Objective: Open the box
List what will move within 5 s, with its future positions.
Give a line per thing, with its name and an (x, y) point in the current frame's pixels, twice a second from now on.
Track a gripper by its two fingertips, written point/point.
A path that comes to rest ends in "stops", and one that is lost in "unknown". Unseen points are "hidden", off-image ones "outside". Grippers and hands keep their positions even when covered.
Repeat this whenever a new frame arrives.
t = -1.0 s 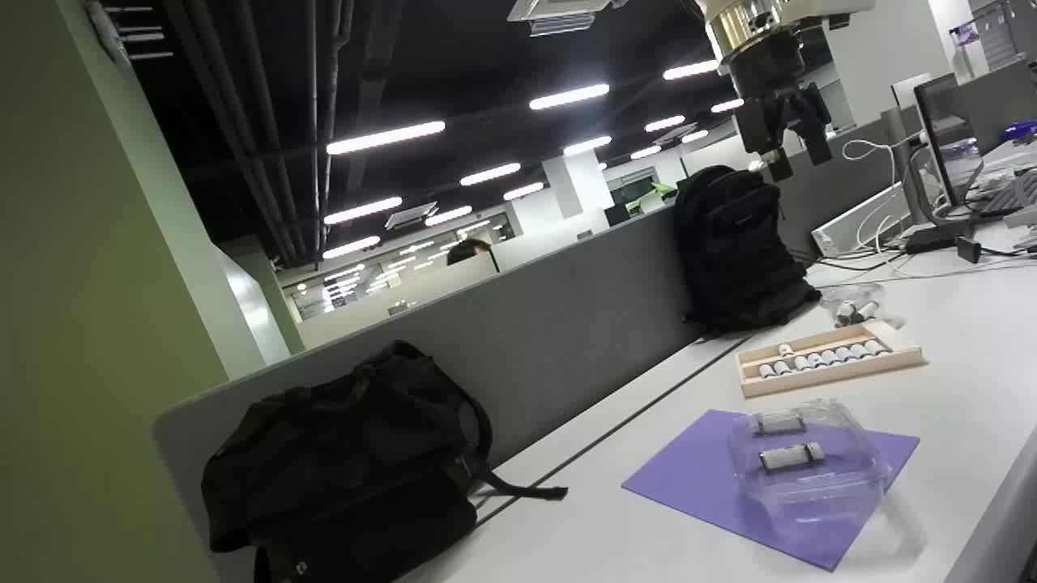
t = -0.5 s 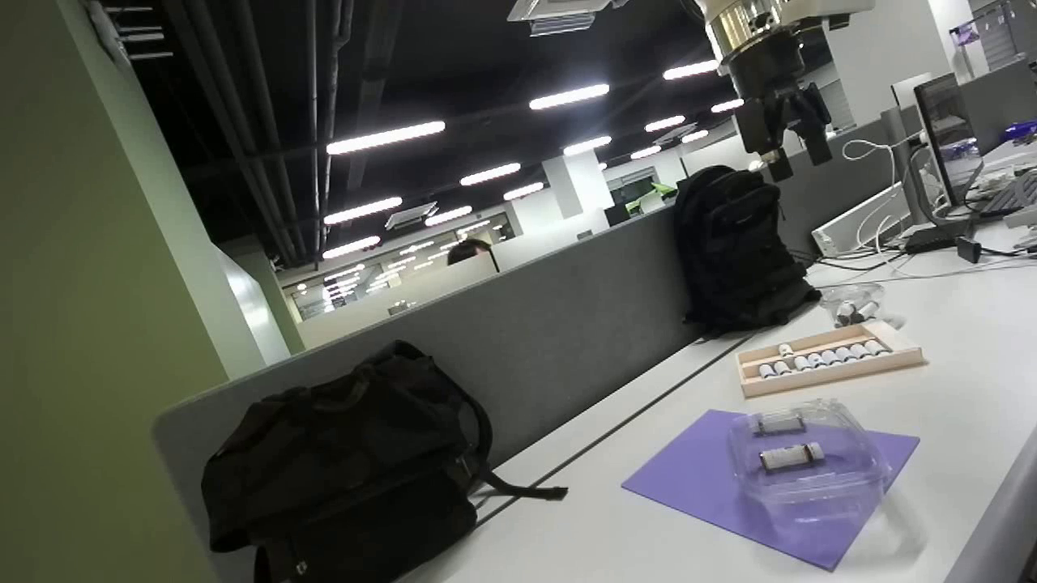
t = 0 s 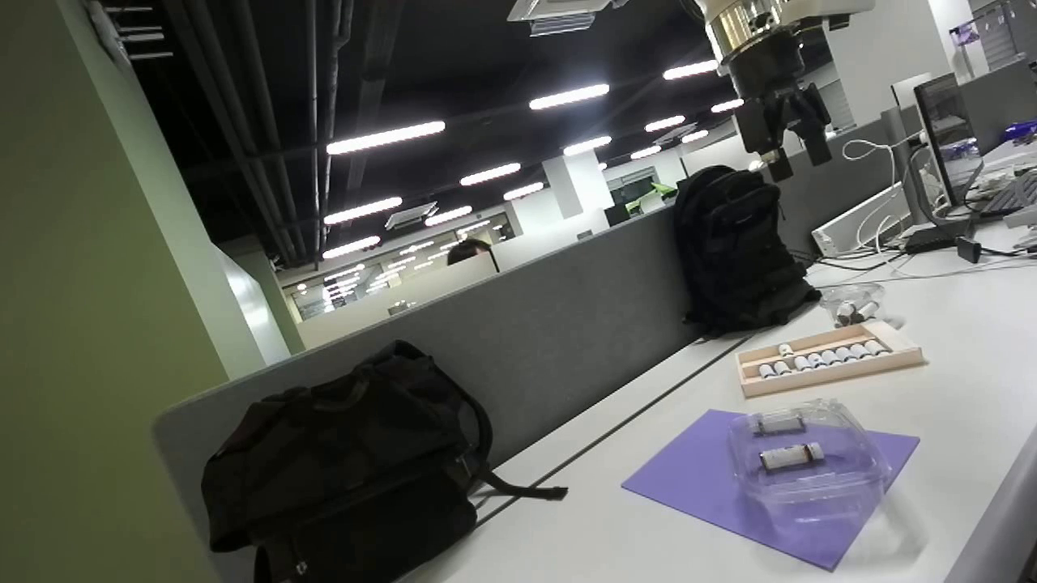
gripper: (818, 163)/(784, 177) (827, 206)/(801, 202) (848, 273)/(821, 264) (856, 296)/(828, 290) (870, 319)/(845, 315) (880, 370)/(863, 367) (851, 393)/(834, 385) (828, 398)/(803, 377) (828, 405)/(798, 378) (816, 403)/(781, 368) (801, 390)/(763, 348)

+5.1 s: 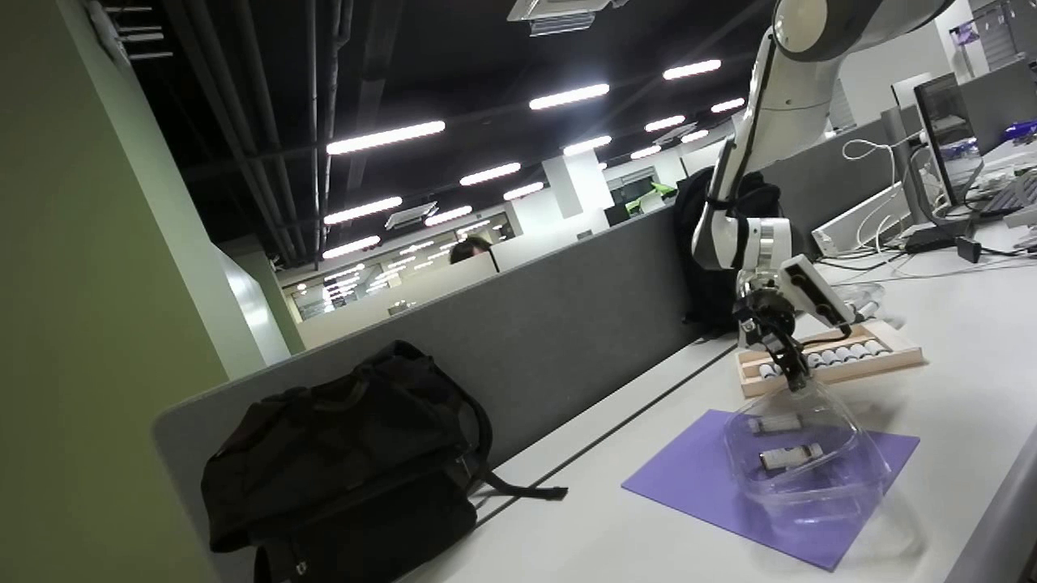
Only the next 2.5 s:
clear plastic hinged box: (805, 455) (804, 454) (800, 447) (790, 453) (753, 458) (735, 474)
small brown bottle with white label and cap: (791, 457) (791, 457) (791, 457) (791, 457) (767, 459) (753, 460)
gripper: (798, 388)/(759, 345) (782, 387)/(740, 341) (752, 390)/(710, 345) (719, 406)/(678, 361) (675, 404)/(639, 360) (659, 392)/(626, 348)

